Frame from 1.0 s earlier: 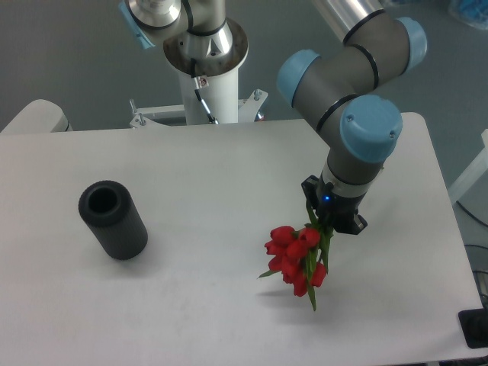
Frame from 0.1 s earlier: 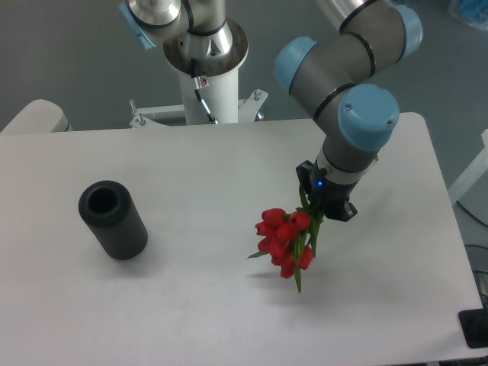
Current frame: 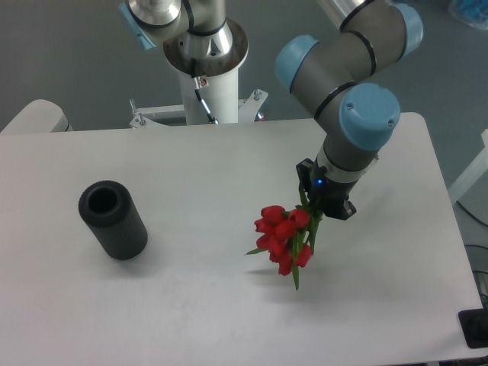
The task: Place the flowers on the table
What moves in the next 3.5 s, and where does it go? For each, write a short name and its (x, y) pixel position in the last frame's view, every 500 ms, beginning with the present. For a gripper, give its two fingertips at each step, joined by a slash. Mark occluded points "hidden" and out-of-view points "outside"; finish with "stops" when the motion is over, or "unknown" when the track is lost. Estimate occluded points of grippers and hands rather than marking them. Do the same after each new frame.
red tulip bouquet: (297, 224) (278, 199) (241, 185) (235, 191) (230, 197) (249, 222) stops
gripper: (315, 209)/(315, 209) (299, 187)/(299, 187) (256, 174)/(256, 173) (244, 173)/(241, 166) (258, 191)/(242, 156) (278, 201)/(260, 166) (315, 228)/(294, 191) (345, 245)/(317, 210)

